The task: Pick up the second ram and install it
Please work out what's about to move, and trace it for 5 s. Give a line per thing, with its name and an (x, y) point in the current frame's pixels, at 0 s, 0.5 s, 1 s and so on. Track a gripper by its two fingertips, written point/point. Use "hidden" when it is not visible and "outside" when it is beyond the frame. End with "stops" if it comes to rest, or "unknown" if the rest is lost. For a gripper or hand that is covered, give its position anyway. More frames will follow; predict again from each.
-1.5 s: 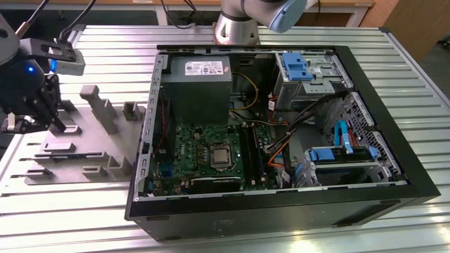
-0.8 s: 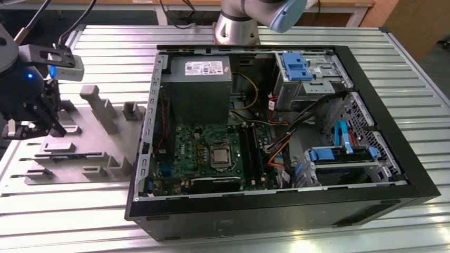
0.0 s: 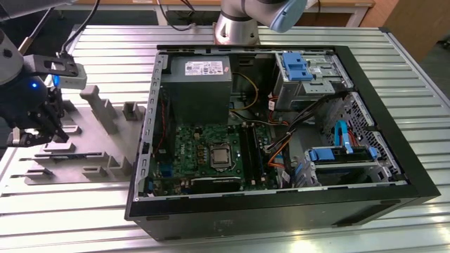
black two-finger gripper: (67, 140)/(56, 143) (68, 142)/(57, 146) (69, 145)/(58, 149) (70, 147)/(60, 151) (72, 150)/(61, 154) stops

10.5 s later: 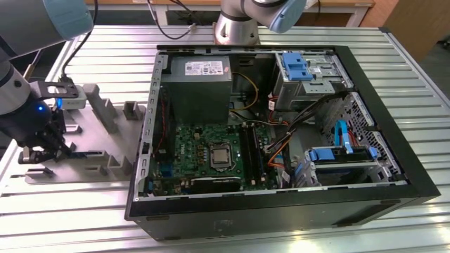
blue RAM stick: (68, 155) (68, 155) (68, 155) (65, 153) (63, 149) (59, 145) (56, 140) (52, 136) (48, 133) (44, 129) (40, 125)
black two-finger gripper: (69, 153)/(66, 155) (69, 153)/(66, 155) (68, 152)/(65, 154) (65, 149)/(62, 151) (61, 146)/(59, 148) (57, 141)/(54, 143) (53, 137)/(50, 139) (49, 133)/(46, 135) (45, 129)/(42, 131) (41, 126)/(38, 128) (36, 121)/(33, 124)

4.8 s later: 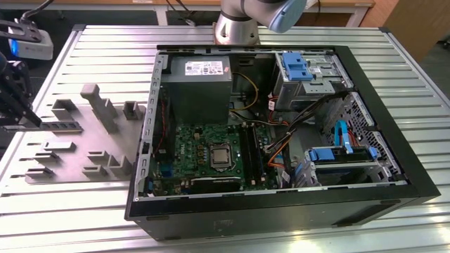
blue RAM stick: (42, 127) (37, 121) (31, 116) (25, 110) (18, 103) (9, 94) (6, 91) (6, 89) (8, 89) (11, 89) (17, 89)
black two-finger gripper: (39, 124)/(35, 126) (33, 118)/(29, 120) (27, 112)/(24, 115) (21, 106)/(18, 109) (13, 99)/(10, 102) (3, 90)/(0, 93) outside outside outside outside (10, 84)/(7, 86)

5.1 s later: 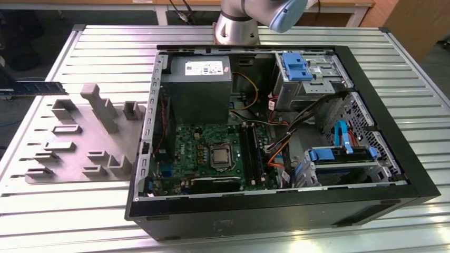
blue RAM stick: (19, 89) (27, 89) (37, 88) (48, 88) (61, 88) (74, 87) (87, 87) (100, 87) (114, 86) (128, 86) (141, 86)
black two-finger gripper: (12, 84)/(8, 86) (20, 83)/(16, 86) (30, 83)/(27, 86) (41, 82)/(38, 86) (54, 82)/(51, 85) (67, 82)/(65, 85) (80, 81)/(78, 85) (93, 81)/(91, 84) (109, 81)/(106, 84) (123, 81)/(121, 84) (136, 80)/(134, 84)

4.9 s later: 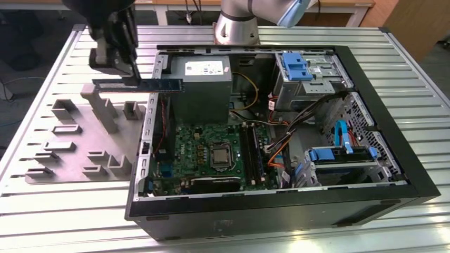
blue RAM stick: (139, 86) (153, 85) (168, 85) (183, 84) (197, 84) (212, 84) (218, 84) (222, 85) (227, 86) (229, 87) (231, 91)
black two-finger gripper: (133, 80)/(131, 84) (148, 80)/(146, 83) (163, 79)/(161, 83) (178, 79)/(177, 83) (193, 78)/(192, 82) (208, 78)/(207, 82) (214, 79)/(214, 83) (219, 79)/(218, 84) (223, 80)/(223, 85) (226, 82)/(226, 86) (227, 85)/(227, 89)

